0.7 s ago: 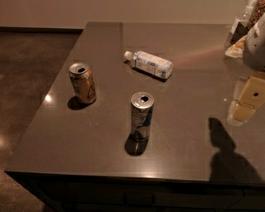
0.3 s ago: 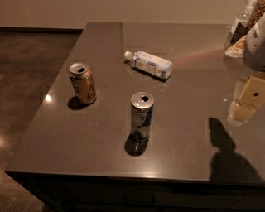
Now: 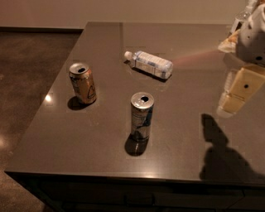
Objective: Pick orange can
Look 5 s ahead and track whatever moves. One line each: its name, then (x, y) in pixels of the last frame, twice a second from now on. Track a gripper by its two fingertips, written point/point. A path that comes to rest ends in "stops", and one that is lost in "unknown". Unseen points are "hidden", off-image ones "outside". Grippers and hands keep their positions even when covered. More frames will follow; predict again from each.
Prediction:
robot gripper: (224, 115)/(222, 101) (190, 96)/(190, 84) (160, 84)/(160, 73) (131, 79)/(134, 68) (109, 80)/(113, 69) (90, 92)/(95, 79) (74, 98)/(84, 83) (64, 99)/(80, 83) (59, 95)/(82, 80) (65, 89)/(82, 79) (67, 85)/(82, 77)

